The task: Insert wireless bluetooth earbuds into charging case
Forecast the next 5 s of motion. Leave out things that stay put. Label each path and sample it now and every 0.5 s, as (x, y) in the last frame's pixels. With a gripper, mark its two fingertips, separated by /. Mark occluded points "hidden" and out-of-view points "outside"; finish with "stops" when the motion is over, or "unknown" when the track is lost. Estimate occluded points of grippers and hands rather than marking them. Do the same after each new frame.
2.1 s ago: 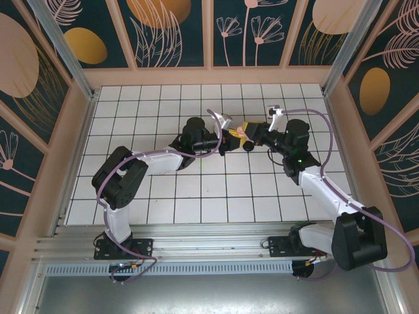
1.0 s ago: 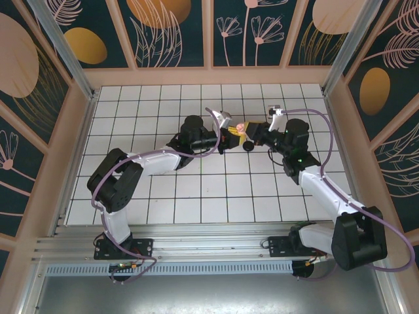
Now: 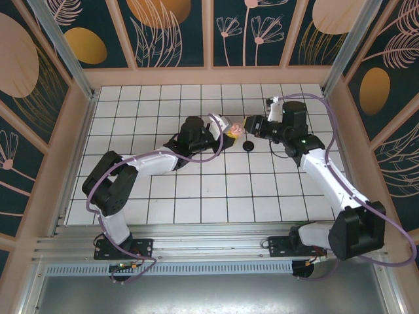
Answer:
pink round charging case: (237, 130) (234, 134) (230, 139) (229, 140) (228, 142) (227, 142) (227, 142) (227, 141) (227, 141) (229, 140) (231, 140)
robot's left gripper: (235, 133)/(237, 135) (232, 137)/(233, 140) (229, 140)/(231, 143) (228, 141)/(230, 144) (227, 143)/(228, 145) (226, 143)/(228, 145) (226, 143)/(228, 145) (226, 143)/(228, 145) (226, 142)/(227, 145) (227, 142)/(229, 144) (230, 144)/(232, 146)
robot's right gripper: (243, 120)/(247, 121) (237, 128)/(241, 129) (232, 130)/(236, 131) (229, 132)/(232, 133) (228, 135)/(232, 136) (227, 138)/(230, 139) (228, 136)/(231, 137) (228, 137)/(230, 138) (230, 136)/(230, 136) (234, 136)/(234, 136) (236, 136)/(236, 136)

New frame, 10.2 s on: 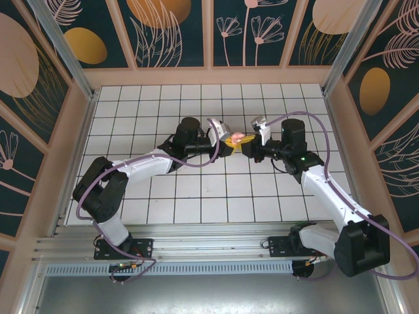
robot's right gripper: (237, 143)/(239, 141) (237, 143)/(239, 140) (237, 141)/(240, 138) (236, 140)/(240, 136) (236, 138)/(241, 134) (235, 134)/(241, 130) (241, 129)/(246, 127) (241, 136)/(244, 136) (241, 140)/(243, 140) (238, 140)/(239, 140) (236, 140)/(238, 139)

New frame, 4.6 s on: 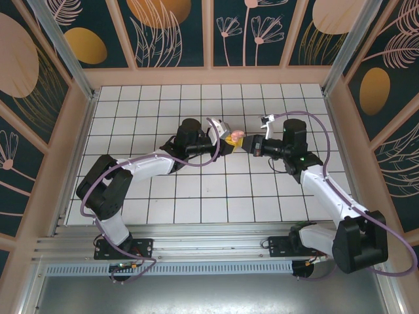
pink round charging case: (236, 137) (236, 137) (236, 137) (236, 137) (236, 137) (236, 137) (236, 139) (237, 144) stops
robot's right gripper: (237, 140)/(238, 140) (236, 140)/(239, 139) (242, 138)/(245, 138) (240, 139)/(243, 138) (236, 140)/(239, 139) (233, 139)/(235, 139) (233, 135)/(237, 135) (241, 133)/(247, 130) (238, 142)/(241, 137) (259, 139)/(265, 140) (265, 147)/(271, 150)

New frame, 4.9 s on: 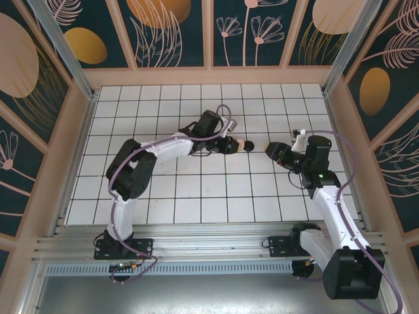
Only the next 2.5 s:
pink round charging case: (239, 145) (228, 146) stops
robot's left gripper: (236, 147)/(238, 148) (227, 149)/(230, 149) (219, 147)/(231, 146) (165, 118)/(189, 116) (107, 155)/(131, 146) (104, 154)/(127, 144)
robot's right gripper: (264, 146)/(270, 148) (265, 147)/(271, 150) (266, 146)/(272, 150) (285, 134)/(305, 141) (299, 152)/(320, 160) (285, 141)/(306, 144)

